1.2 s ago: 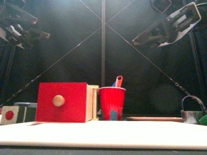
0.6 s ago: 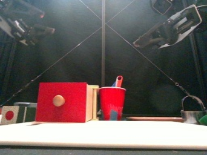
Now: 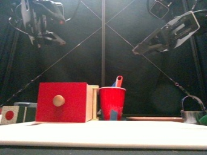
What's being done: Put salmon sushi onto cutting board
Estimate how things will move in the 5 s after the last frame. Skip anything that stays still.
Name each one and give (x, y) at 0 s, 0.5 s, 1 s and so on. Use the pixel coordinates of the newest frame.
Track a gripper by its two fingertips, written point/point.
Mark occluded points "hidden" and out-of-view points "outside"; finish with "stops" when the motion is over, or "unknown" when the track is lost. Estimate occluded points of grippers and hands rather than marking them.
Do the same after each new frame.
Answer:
salmon sushi toy: (0, 116) (0, 116) (0, 116) (0, 116) hidden hidden (35, 77) (99, 85) (124, 103) (130, 117) (131, 117)
left gripper: (62, 22)/(64, 43) (24, 58)/(16, 78) (9, 77)/(0, 90) (0, 105)/(0, 107) (0, 116)/(0, 116) (4, 95)/(0, 95) (43, 82)/(30, 82) (115, 90)/(92, 91) (135, 94)/(111, 98) (134, 74)/(109, 82) (110, 40)/(104, 53)
right gripper: (133, 50)/(135, 54) (132, 58)/(134, 61) (131, 66)/(133, 69) (131, 67)/(133, 70) (131, 68)/(133, 71) (131, 68)/(133, 71) (136, 68)/(139, 71) (154, 69)/(157, 72) (169, 73)/(171, 76) (170, 73)/(173, 76) (161, 52)/(163, 55)

